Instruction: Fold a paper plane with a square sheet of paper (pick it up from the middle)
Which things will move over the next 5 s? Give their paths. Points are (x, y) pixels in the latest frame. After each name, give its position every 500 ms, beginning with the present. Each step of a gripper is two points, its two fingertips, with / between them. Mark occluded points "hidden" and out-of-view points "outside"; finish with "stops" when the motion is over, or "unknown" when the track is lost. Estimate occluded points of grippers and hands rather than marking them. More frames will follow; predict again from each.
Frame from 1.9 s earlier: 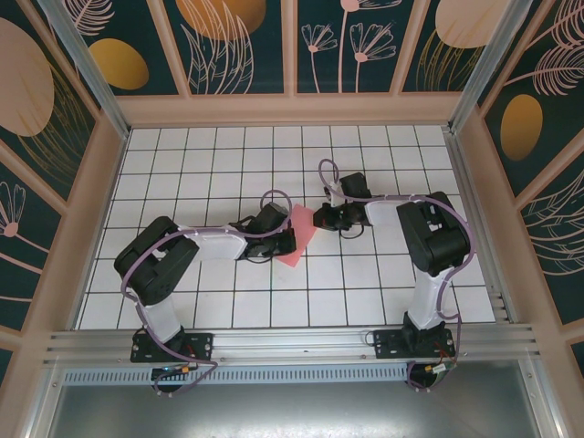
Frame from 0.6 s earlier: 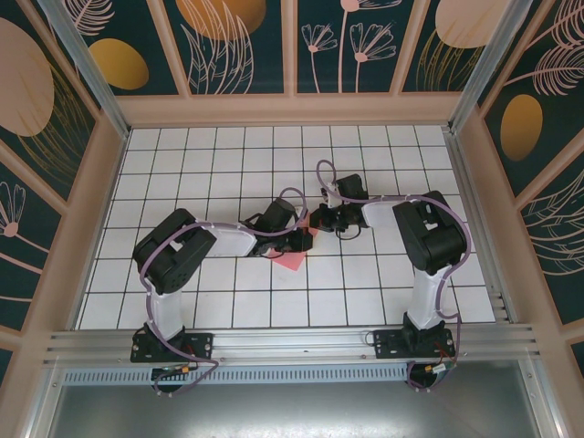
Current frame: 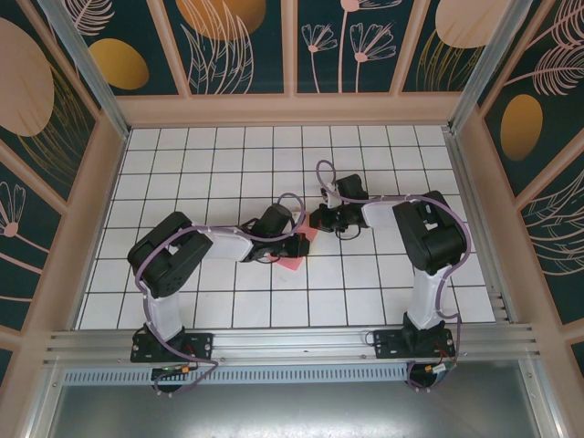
robot's left gripper: (308, 249)/(309, 249) (303, 263)/(304, 263) (298, 272)/(299, 272) (271, 228)/(282, 227) (216, 227)/(244, 215) (208, 232)/(233, 216) (218, 234)/(242, 218) (227, 236)/(250, 220) (228, 236)/(251, 221) (230, 236)/(252, 221) (235, 235)/(257, 221)
robot's right gripper: (309, 224)/(309, 225) (309, 225)/(309, 225) (309, 225)/(309, 225) (308, 214)/(311, 215) (278, 224)/(294, 226) (268, 244)/(281, 242) (281, 243)/(300, 239) (284, 266)/(310, 260) (287, 266)/(311, 261) (291, 263)/(310, 261) (293, 260)/(312, 260)

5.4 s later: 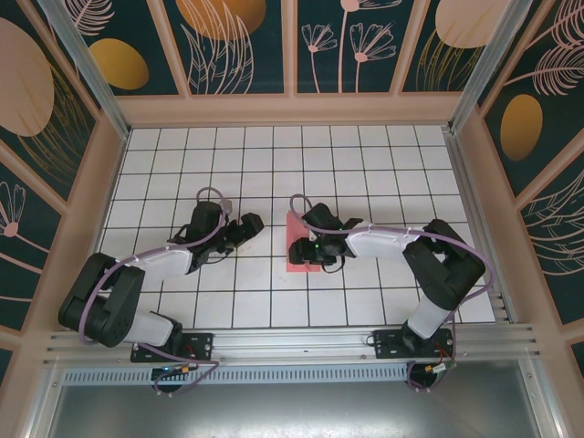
robot's left gripper: (244, 237)/(262, 224) (274, 238)/(285, 229) (284, 232)/(293, 224) (291, 229)/(298, 223) (293, 227)/(298, 223) (294, 227)/(298, 224) (291, 235)/(297, 231) (290, 253)/(295, 250) (296, 249)/(299, 246) (301, 242)/(305, 239) (300, 242)/(308, 237)
robot's right gripper: (295, 259)/(312, 259) (296, 258)/(312, 259) (296, 258)/(312, 259) (295, 258)/(312, 259) (293, 237)/(312, 238) (315, 233)/(318, 233) (315, 234)/(318, 235) (313, 232)/(316, 233) stops

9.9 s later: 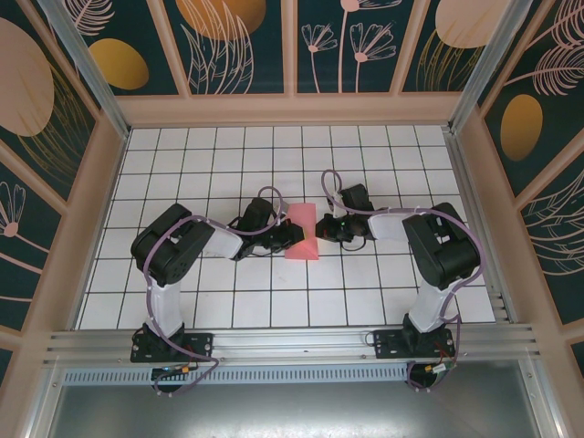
robot's right gripper: (316, 233)/(316, 233) (316, 233)/(316, 233) (314, 233)/(317, 233) (314, 229)/(315, 229) (309, 247)/(310, 247) (309, 250)/(309, 250) (305, 251)/(305, 251) (309, 251)/(309, 251) (310, 252)/(310, 252) (311, 254)/(312, 254) (323, 260)/(323, 260)

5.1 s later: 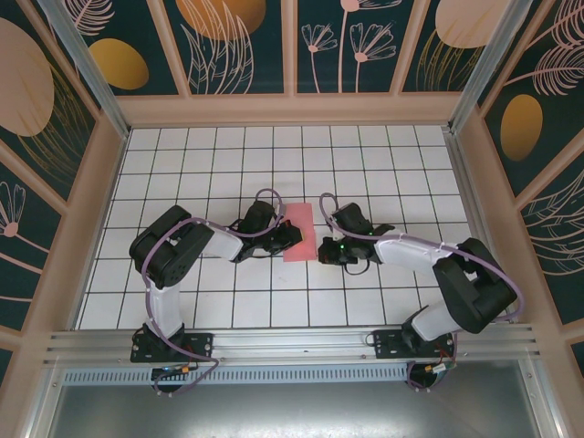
robot's left gripper: (301, 238)/(302, 238) (301, 238)/(302, 238) (301, 238)/(301, 238) (298, 237)/(301, 236) (306, 243)/(306, 243) (306, 246)/(307, 246) (300, 241)/(300, 241) (281, 227)/(282, 227) (284, 213)/(285, 213) (289, 230)/(290, 230) (288, 230)/(288, 230)
robot's right gripper: (321, 257)/(321, 257) (311, 251)/(312, 251) (314, 254)/(314, 254) (314, 254)/(314, 254) (314, 254)/(314, 254) (314, 254)/(314, 254) (314, 253)/(314, 253) (313, 253)/(313, 253) (312, 252)/(313, 252) (312, 252)/(312, 252) (305, 245)/(306, 245)

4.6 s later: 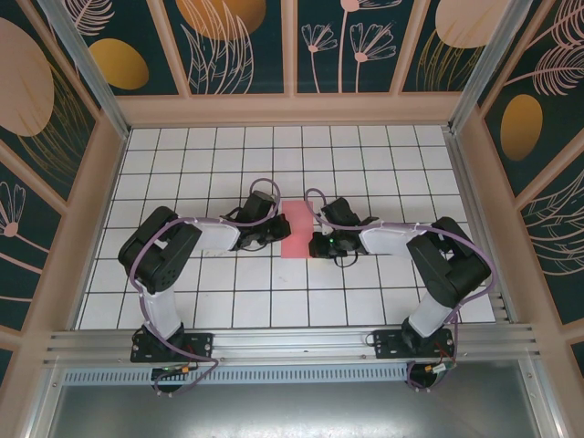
robot's left gripper: (288, 230)/(288, 230) (288, 230)/(288, 230) (288, 230)/(288, 230) (287, 230)/(288, 230) (285, 228)/(293, 225) (263, 211)/(286, 198) (264, 221)/(286, 209) (278, 229)/(296, 217) (288, 230)/(299, 222) (294, 229)/(301, 224) (297, 227)/(300, 226)
robot's right gripper: (312, 252)/(312, 252) (303, 242)/(304, 242) (299, 242)/(300, 242) (313, 255)/(313, 255) (320, 231)/(325, 232) (312, 223)/(321, 227) (308, 228)/(314, 231) (312, 227)/(312, 227) (314, 228)/(314, 228) (314, 228)/(315, 228) (317, 209)/(329, 215)

